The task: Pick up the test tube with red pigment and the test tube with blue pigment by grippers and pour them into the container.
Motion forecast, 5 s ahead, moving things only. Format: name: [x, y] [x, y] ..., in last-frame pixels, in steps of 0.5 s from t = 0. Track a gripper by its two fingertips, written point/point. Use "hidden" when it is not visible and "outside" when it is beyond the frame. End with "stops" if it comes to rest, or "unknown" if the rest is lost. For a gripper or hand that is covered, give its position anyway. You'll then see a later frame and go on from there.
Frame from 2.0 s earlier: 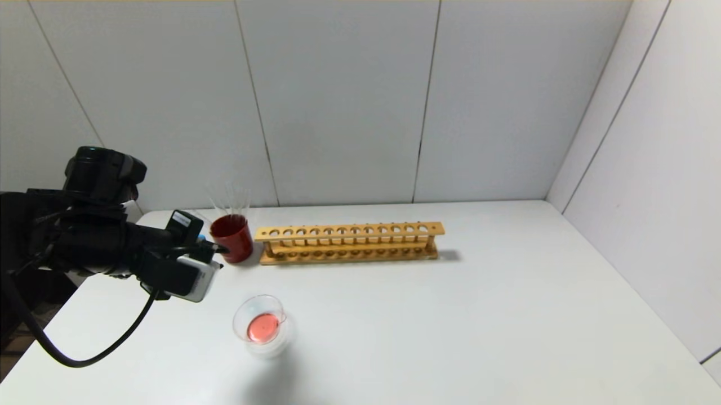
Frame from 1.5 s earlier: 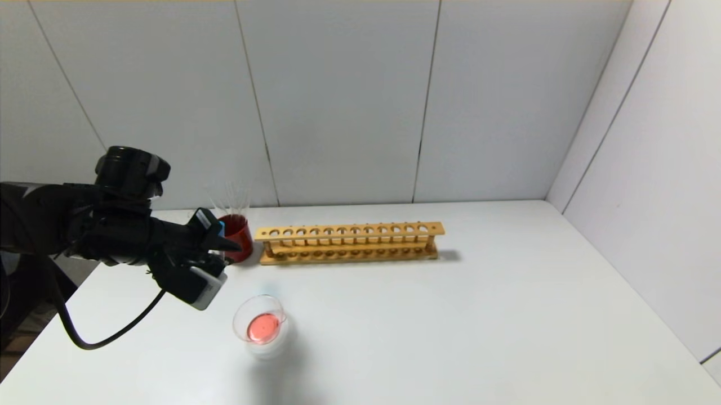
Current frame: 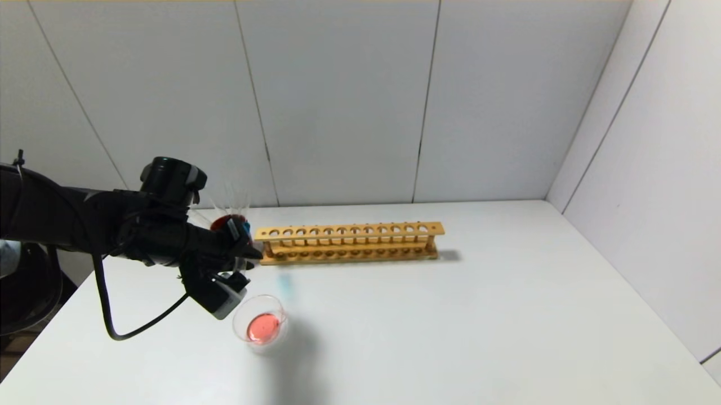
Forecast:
test tube with blue pigment: [242, 249] [247, 247] [250, 247] [251, 246] [254, 245] [259, 243] [260, 243] [260, 243] [260, 240] [259, 236] [258, 230]
robot's left gripper: [258, 261]/[252, 268] [265, 251]/[259, 257] [266, 258]/[260, 264] [266, 253]/[260, 258] [267, 254]/[261, 258] [271, 251]/[264, 255] [275, 252]/[268, 255] [273, 252]/[266, 255] [273, 249]/[266, 251] [271, 243]/[264, 245] [269, 239]/[261, 241]

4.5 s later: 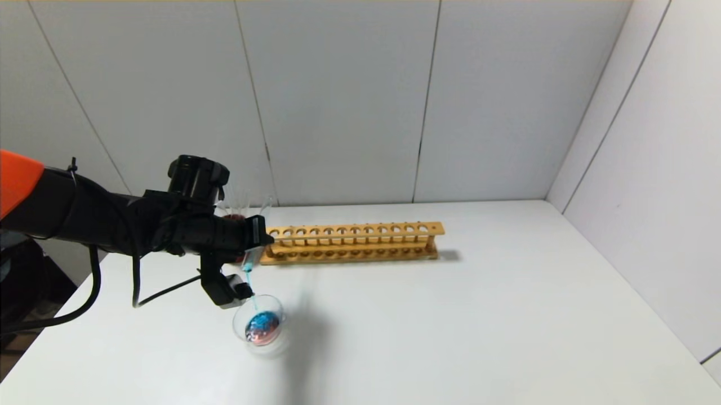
test tube with blue pigment: [259, 236] [258, 231] [262, 226] [260, 228] [245, 222] [218, 211] [200, 188] [195, 162] [203, 181] [205, 188] [203, 188]
robot's left gripper: [271, 243]/[264, 245] [268, 240]/[260, 242] [276, 232]/[269, 234] [275, 235]/[268, 237] [265, 232]/[258, 238] [229, 217]/[228, 228] [217, 184]/[224, 192] [200, 148]/[209, 150] [209, 171]/[217, 172] [212, 177]/[220, 177] [204, 180]/[212, 180]

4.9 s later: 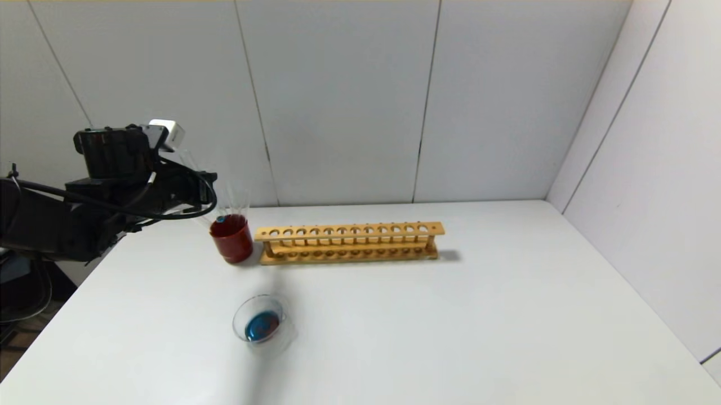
test tube with blue pigment: [203, 187] [204, 196] [209, 203] [213, 210] [217, 219] stops
robot's left gripper: [207, 178]/[214, 178] [206, 187]/[213, 187] [213, 194]/[220, 195] [215, 203]/[224, 203] [206, 197]/[240, 200] [169, 166]/[220, 171] [45, 185]/[128, 189] outside/[20, 306] outside outside outside

